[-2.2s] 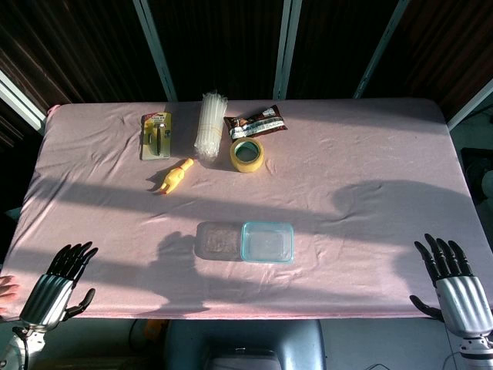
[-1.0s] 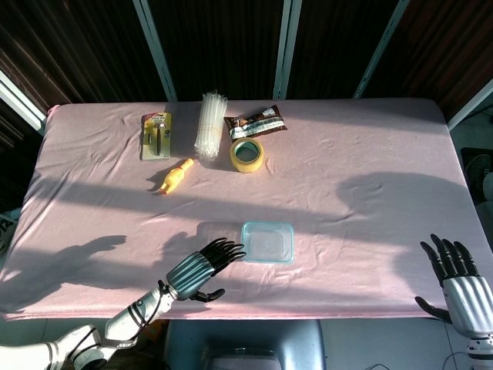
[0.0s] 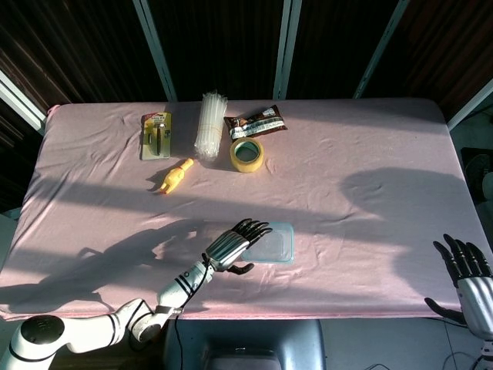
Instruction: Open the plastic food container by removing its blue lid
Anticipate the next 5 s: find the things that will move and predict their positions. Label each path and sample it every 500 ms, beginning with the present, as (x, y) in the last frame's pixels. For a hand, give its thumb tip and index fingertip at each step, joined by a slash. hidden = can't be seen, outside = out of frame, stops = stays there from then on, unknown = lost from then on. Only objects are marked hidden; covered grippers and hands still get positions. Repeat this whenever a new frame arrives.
blue plastic lid: (267, 242) (269, 240) (275, 248) (275, 252) stops
clear plastic food container: (267, 244) (268, 243) (274, 250) (274, 254) (271, 255) stops
left robot hand: (253, 264)/(273, 230) (257, 262)/(276, 227) (263, 269)/(281, 234) (262, 273)/(282, 239) (259, 274)/(278, 240) (257, 275)/(277, 241) (256, 276)/(278, 243) (256, 277)/(278, 246) stops
right robot hand: (425, 298)/(434, 242) (421, 298)/(426, 242) (373, 289)/(363, 243) (304, 278)/(294, 260) (293, 279)/(286, 267) (291, 278)/(286, 267) (291, 277)/(287, 266) (293, 276)/(289, 264) stops

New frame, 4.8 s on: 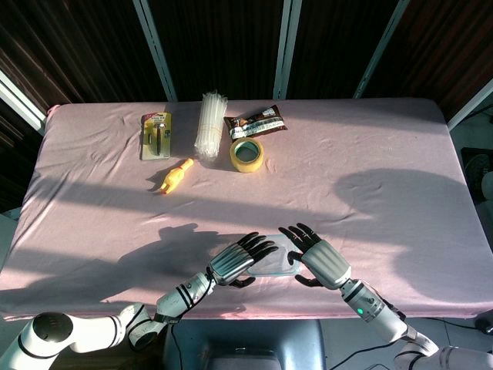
blue plastic lid: (273, 255) (273, 255) (272, 254) (270, 253) (267, 252) (267, 253) (264, 255) (261, 255) (272, 250) (297, 229) (308, 232)
clear plastic food container: (273, 257) (272, 258) (271, 259) (269, 261) (267, 263) (267, 264) (266, 267) (264, 268) (268, 271) stops
left robot hand: (255, 278)/(279, 248) (255, 278)/(278, 249) (253, 279)/(278, 250) (250, 281)/(275, 252) (247, 281)/(272, 252) (246, 282)/(272, 254) (245, 283)/(271, 255) (244, 281)/(270, 254) (241, 276)/(266, 248) (218, 265)/(240, 235) (178, 259)/(193, 224)
right robot hand: (296, 276)/(292, 264) (295, 274)/(291, 262) (295, 270)/(291, 257) (292, 266)/(287, 253) (291, 263)/(285, 251) (289, 260)/(283, 249) (284, 255)/(278, 248) (278, 260)/(277, 256) (287, 254)/(289, 250) (311, 237)/(311, 230) (321, 252)/(314, 233)

